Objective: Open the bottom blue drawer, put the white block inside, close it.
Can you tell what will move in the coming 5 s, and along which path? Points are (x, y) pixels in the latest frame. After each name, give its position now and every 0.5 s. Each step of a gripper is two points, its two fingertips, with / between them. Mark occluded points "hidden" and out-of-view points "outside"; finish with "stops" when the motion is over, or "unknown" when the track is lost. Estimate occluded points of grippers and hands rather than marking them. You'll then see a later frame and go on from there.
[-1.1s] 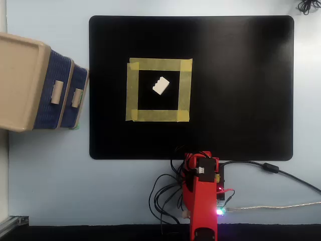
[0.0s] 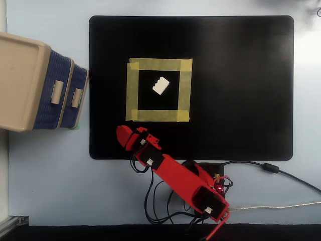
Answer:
bottom blue drawer: (49, 90) (49, 90) (49, 90) (56, 92) (84, 100) (92, 102) stops
white block: (161, 85) (161, 85) (161, 85) (161, 85) (161, 85) (161, 85) (161, 85) (161, 85) (165, 79) (171, 70) (117, 93)
red robot gripper: (118, 127)/(123, 129) (85, 100)/(95, 99) (70, 102)/(82, 99) (79, 103)/(87, 102) (111, 108)/(118, 109) (136, 102)/(143, 106) (149, 84)/(160, 89) (155, 80)/(167, 87) (158, 75)/(170, 82) (163, 64)/(176, 73) (107, 90)/(123, 96)

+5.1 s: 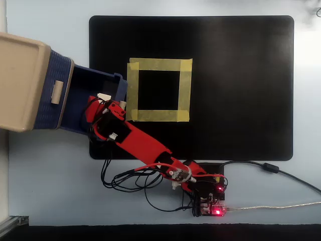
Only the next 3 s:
bottom blue drawer: (92, 102) (92, 102) (87, 100) (63, 94) (49, 90) stops
white block: (103, 100) hidden (96, 112) (75, 106) hidden hidden hidden
red robot gripper: (93, 97)/(110, 102) (95, 104)/(120, 107) (115, 105)/(123, 104) (84, 103)/(92, 103) (83, 105)/(92, 106) (128, 126)/(136, 126) (174, 147)/(180, 146)

